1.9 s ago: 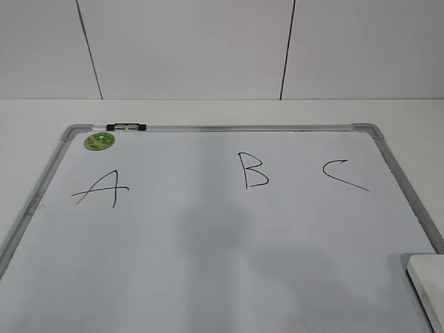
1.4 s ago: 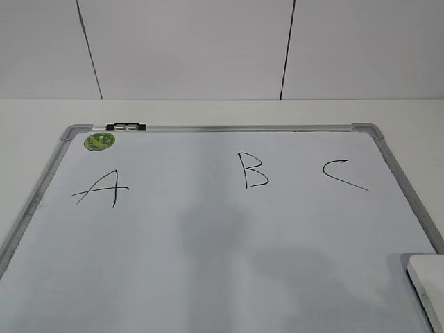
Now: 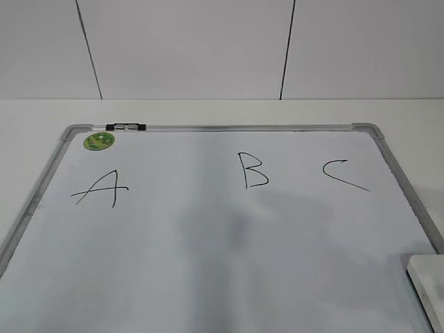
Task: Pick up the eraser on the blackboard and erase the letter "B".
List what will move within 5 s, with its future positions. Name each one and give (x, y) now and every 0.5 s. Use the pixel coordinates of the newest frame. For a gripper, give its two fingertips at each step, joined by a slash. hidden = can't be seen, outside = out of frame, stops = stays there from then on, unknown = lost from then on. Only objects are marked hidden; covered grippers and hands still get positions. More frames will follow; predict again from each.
robot's left gripper: outside outside outside (3, 177)/(20, 179) (22, 185)/(38, 187) (29, 196)/(44, 198) (32, 195)/(47, 197) (39, 196)/(42, 197) stops

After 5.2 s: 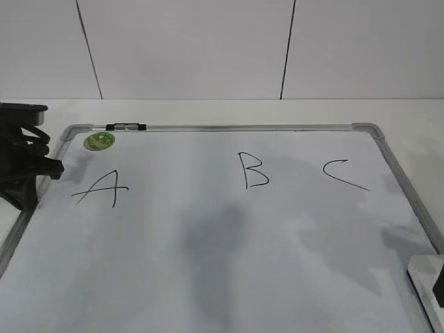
white board eraser: (443, 297) (443, 297) (443, 297) (443, 297) (443, 297) (443, 274) (443, 229) (411, 200) (347, 186) (283, 172) (258, 170)
robot's right gripper: (443, 305)/outside (435, 314)/outside (428, 320)/outside (427, 321)/outside (428, 321)/outside (429, 316)/outside (429, 262)/outside (381, 172)/(424, 173) (292, 142)/(327, 140) (248, 164)/(278, 159) (244, 167)/(272, 163)

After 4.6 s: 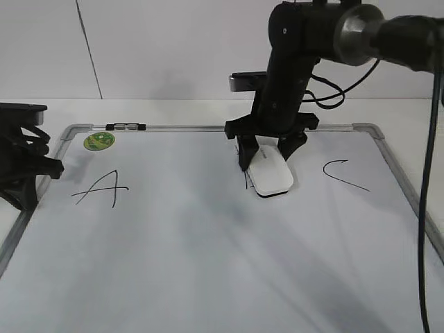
white board eraser: (265, 168) (255, 170) (259, 168) (270, 163) (251, 170) (210, 187) (271, 162) (257, 166) (234, 150) (251, 136) (335, 163)
robot's right gripper: (247, 166)/(276, 161) (241, 169)/(270, 164) (209, 182)/(238, 173) (238, 167)/(267, 162) (253, 161)/(282, 157) (191, 189)/(221, 180) (255, 160)/(284, 157) (234, 168)/(262, 162) (196, 181)/(226, 174) (214, 121)/(248, 117) (309, 149)/(347, 149)

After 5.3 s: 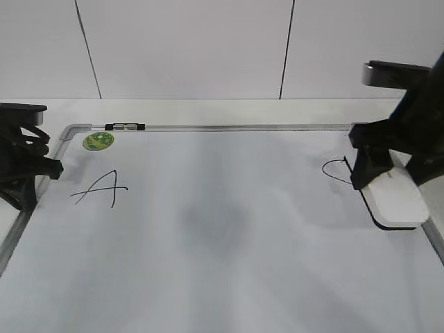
white board eraser: (388, 190) (420, 185) (404, 194) (403, 196) (403, 198) (403, 198) (400, 201) stops
robot's left gripper: (39, 199)/(42, 200) (39, 199)/(42, 200) (39, 199)/(42, 200) (39, 199)/(42, 200) (39, 199)/(42, 200) (39, 199)/(42, 200) (39, 199)/(42, 200) (39, 199)/(42, 200) (37, 200)/(42, 201) (30, 198)/(46, 199) (9, 169)/(27, 171)
robot's right gripper: (358, 184)/(397, 186) (395, 182)/(431, 185) (382, 191)/(415, 193) (381, 197)/(414, 199) (381, 197)/(414, 199) (381, 197)/(414, 199) (379, 197)/(416, 199) (384, 180)/(422, 182) (385, 150)/(424, 156) (403, 114)/outside (424, 90)/outside

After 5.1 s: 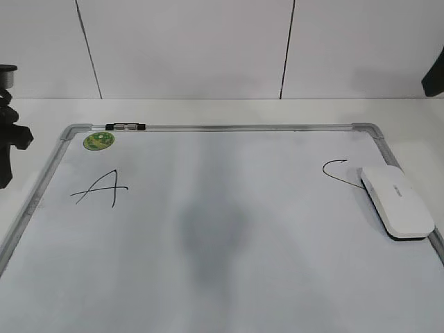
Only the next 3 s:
robot's left gripper: (1, 169)/(19, 171) outside outside stops
robot's right gripper: (432, 88)/outside outside outside stops

